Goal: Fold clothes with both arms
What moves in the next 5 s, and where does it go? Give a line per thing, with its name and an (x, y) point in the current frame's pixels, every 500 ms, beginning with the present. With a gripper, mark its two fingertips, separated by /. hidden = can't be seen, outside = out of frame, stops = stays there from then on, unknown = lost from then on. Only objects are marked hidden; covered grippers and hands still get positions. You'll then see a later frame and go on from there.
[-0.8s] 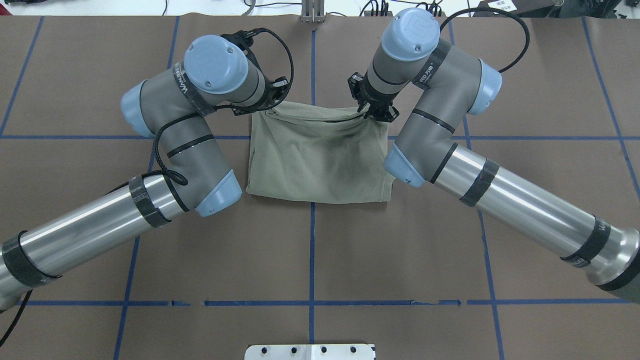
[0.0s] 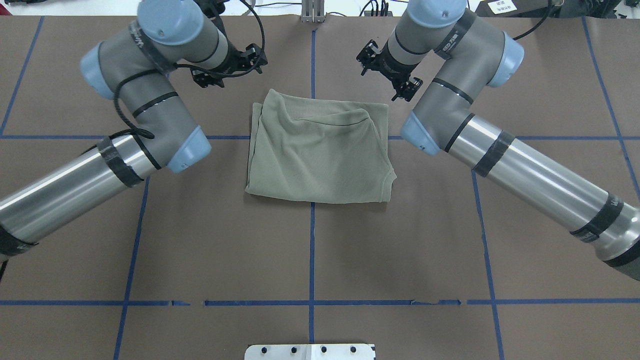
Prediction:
robot's left gripper: (224, 83)/(258, 70) (134, 63)/(171, 60) outside/(36, 63) outside outside outside outside stops
robot's right gripper: (365, 74)/(393, 97) (448, 52)/(483, 67) (585, 68)/(623, 71) outside outside outside outside outside outside stops

